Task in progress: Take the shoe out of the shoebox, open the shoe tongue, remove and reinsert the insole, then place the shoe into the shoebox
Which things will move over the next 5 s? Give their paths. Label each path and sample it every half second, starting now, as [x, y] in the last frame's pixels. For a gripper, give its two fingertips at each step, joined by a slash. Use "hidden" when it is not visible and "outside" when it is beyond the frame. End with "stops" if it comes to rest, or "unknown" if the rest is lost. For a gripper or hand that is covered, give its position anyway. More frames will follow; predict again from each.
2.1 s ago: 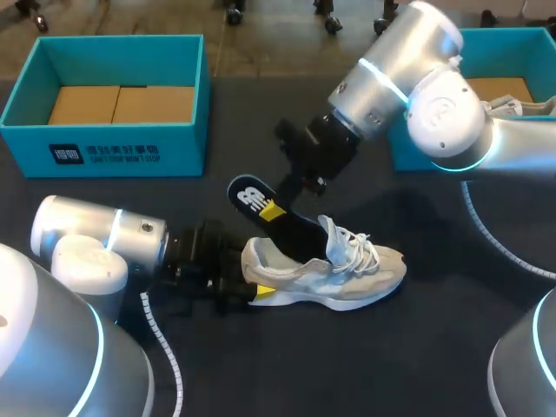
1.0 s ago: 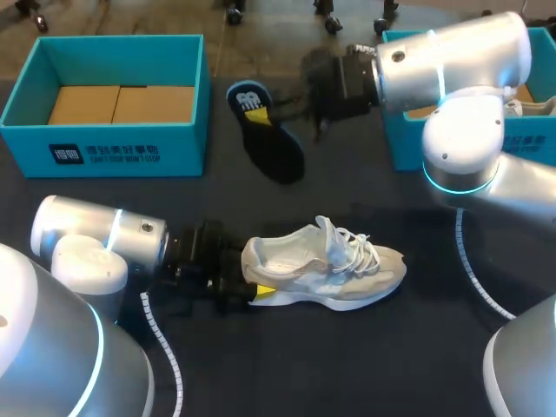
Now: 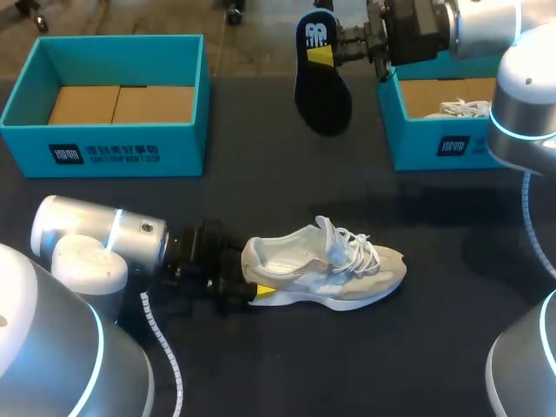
black and blue insole: [321, 75] [323, 61] [325, 47] [318, 38] [312, 55] [316, 69] [335, 76] [351, 103] [360, 141] [361, 174] [366, 185]
robot's right gripper: [308, 54]/[307, 53] [308, 54]/[308, 52] [315, 12]/[314, 11] outside [298, 0]/outside [304, 26]/[304, 26] [313, 30]/[313, 30] [330, 62]/[330, 62] [340, 97]/[340, 98] [339, 128]/[339, 128] [350, 139]/[350, 140]

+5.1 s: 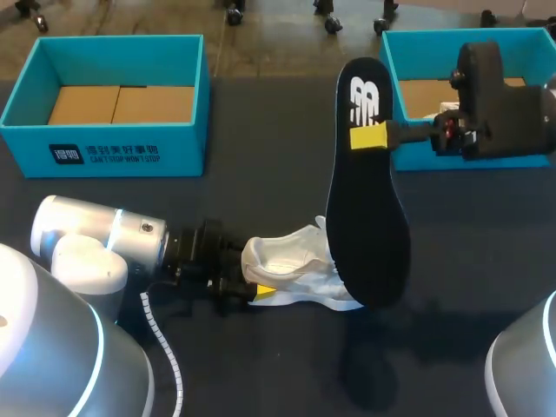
robot's left gripper: [274, 259]/[274, 290] [276, 256]/[274, 292] [263, 252]/[258, 289] [247, 245]/[240, 282] [244, 237]/[238, 274] [244, 235]/[235, 269] [249, 229]/[239, 266] [254, 224]/[245, 263] [259, 222]/[252, 262] [272, 218]/[266, 259] [294, 218]/[291, 252]

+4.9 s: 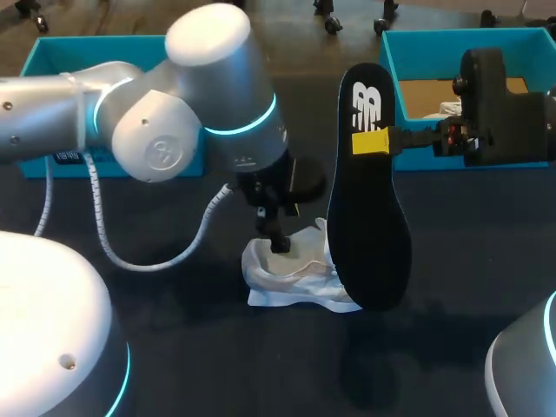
white and beige sneaker: [323, 269] [323, 269] [321, 268] [315, 266] [304, 261] [296, 256] [292, 259] [290, 269] [289, 276] stops
black and blue insole: [368, 191] [368, 191] [368, 191] [368, 191] [368, 191] [368, 191] [368, 191] [368, 191] [368, 191] [368, 191] [389, 180]
robot's left gripper: [291, 216]/[287, 253] [306, 227]/[304, 251] [315, 243]/[314, 251] [317, 250]/[316, 251] [307, 235]/[306, 236] [301, 232]/[299, 233] [297, 237]/[295, 237] [301, 250]/[298, 250] [301, 263]/[299, 262] [329, 250]/[301, 245] [350, 205]/[302, 208]
robot's right gripper: [353, 146]/[353, 146] [353, 146]/[353, 147] [353, 146]/[353, 147] [353, 146]/[353, 147] [353, 146]/[353, 147] [353, 146]/[353, 147] [353, 146]/[353, 147] [353, 146]/[353, 147] [353, 146]/[353, 147] [353, 146]/[353, 147] [369, 126]/[369, 126]

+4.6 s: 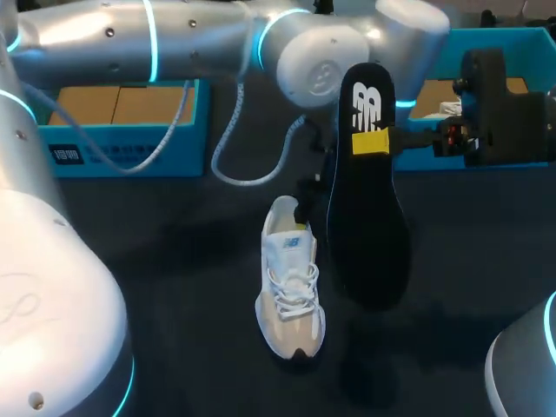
black and blue insole: [368, 191] [394, 177] [420, 163] [424, 148] [421, 140] [420, 139] [423, 135] [426, 126] [424, 109] [412, 98] [384, 96]
robot's left gripper: [337, 242]/[302, 237] [349, 198]/[300, 202] [336, 169]/[285, 183] [322, 144]/[273, 166] [314, 140]/[270, 166] [312, 141]/[269, 167] [314, 122]/[274, 153] [301, 95]/[270, 132] [292, 87]/[267, 127] [279, 78]/[262, 123] [289, 82]/[278, 125]
robot's right gripper: [353, 146]/[353, 147] [379, 121]/[379, 121] [422, 109]/[422, 110] [426, 99]/[426, 100] [420, 90]/[420, 91] [420, 90]/[420, 91] [423, 87]/[423, 88] [426, 79]/[426, 80] [423, 62]/[423, 64] [410, 53]/[410, 54] [375, 55]/[375, 56]

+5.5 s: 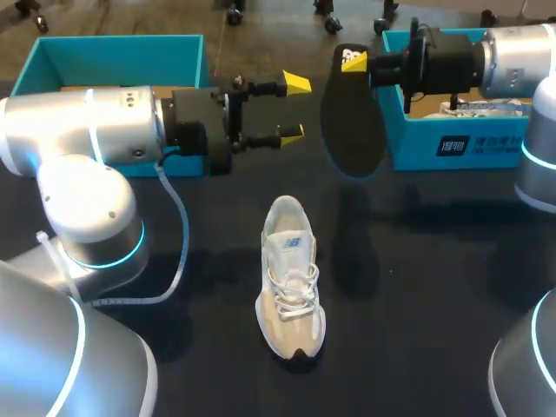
black and blue insole: [353, 113] [337, 120] [333, 122] [324, 125] [312, 128] [304, 129] [294, 128] [292, 128] [299, 110] [303, 99] [307, 95]
robot's left gripper: [309, 89]/[302, 130] [326, 101]/[322, 129] [328, 115]/[328, 120] [321, 119]/[321, 122] [311, 116]/[310, 119] [302, 115]/[302, 118] [292, 118]/[292, 120] [292, 117]/[292, 120] [299, 101]/[299, 105] [299, 99]/[299, 103] [308, 94]/[307, 97]
robot's right gripper: [342, 71]/[342, 72] [327, 79]/[327, 80] [319, 87]/[319, 88] [329, 73]/[330, 101] [359, 66]/[355, 113] [381, 83]/[378, 125] [412, 94]/[408, 135] [417, 92]/[412, 133] stops

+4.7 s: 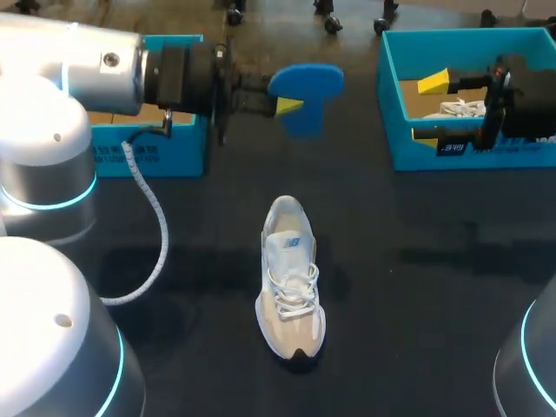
black and blue insole: [305, 96] [308, 95] [311, 94] [313, 108] [314, 132] [315, 149] [319, 154] stops
robot's left gripper: [302, 98]/[302, 102] [310, 97]/[309, 100] [310, 95]/[309, 96] [311, 96]/[311, 95] [312, 120]/[312, 118] [314, 133]/[314, 131] [317, 140]/[317, 138] stops
robot's right gripper: [417, 92]/[412, 133] [417, 92]/[412, 133] [417, 92]/[412, 133] [417, 92]/[412, 133] [417, 92]/[412, 133] [417, 92]/[412, 133] [415, 94]/[413, 134] [380, 92]/[401, 129] [362, 94]/[400, 128] [341, 98]/[388, 120] [299, 86]/[355, 104]

